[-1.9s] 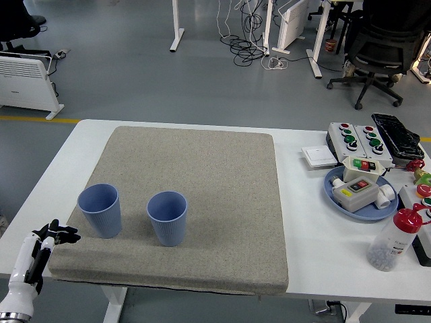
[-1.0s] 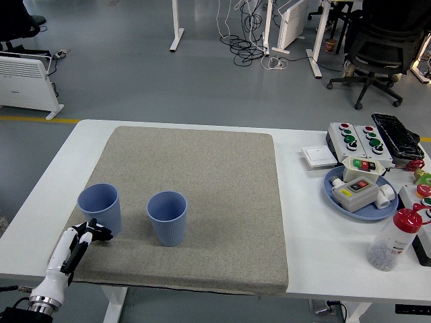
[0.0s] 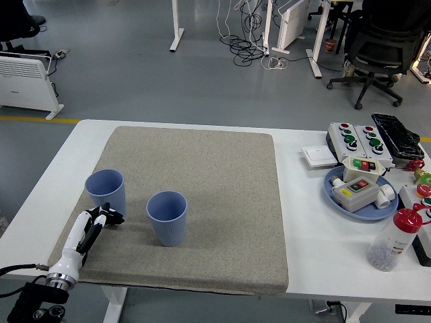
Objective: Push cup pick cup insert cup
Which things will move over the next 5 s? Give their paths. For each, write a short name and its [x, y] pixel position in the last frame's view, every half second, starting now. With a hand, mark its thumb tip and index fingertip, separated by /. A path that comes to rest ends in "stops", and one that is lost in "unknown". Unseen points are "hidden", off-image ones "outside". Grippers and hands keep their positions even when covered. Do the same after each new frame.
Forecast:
blue ribbed cup: [107, 194] [110, 185] [112, 178] [114, 170] [114, 167] stops
white and black robot hand: [107, 204]/[122, 215] [111, 193]/[124, 205] [112, 183]/[125, 195] [116, 174]/[129, 186] [118, 170]/[130, 182] [117, 167]/[129, 180] [109, 158]/[121, 171] [127, 154]/[135, 159] [157, 206]/[167, 175] [173, 235]/[186, 190] [171, 232]/[186, 195]

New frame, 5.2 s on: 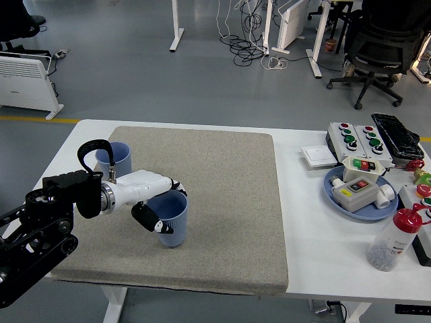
blue ribbed cup: [168, 217] [160, 159] [125, 116] [112, 120] [105, 130] [107, 138] [113, 157] stops
white and black robot hand: [172, 231]/[187, 195] [164, 174]/[179, 135] [132, 129]/[141, 92] [120, 132]/[126, 96] [113, 140]/[116, 106] [114, 144]/[116, 111] [118, 147]/[114, 112] [112, 129]/[104, 93] [71, 71]/[66, 64] [17, 111]/[43, 108] [17, 157]/[41, 151]

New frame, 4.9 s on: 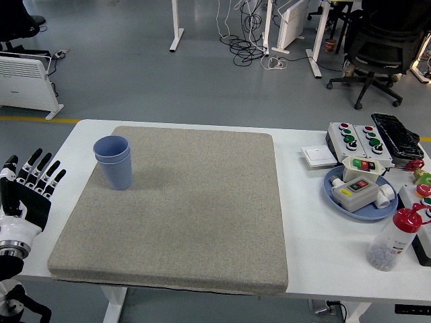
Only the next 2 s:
white and black robot hand: [15, 157]/[40, 150] [24, 160]/[46, 154] [25, 164]/[46, 159] [26, 164]/[47, 159] [22, 165]/[43, 159]

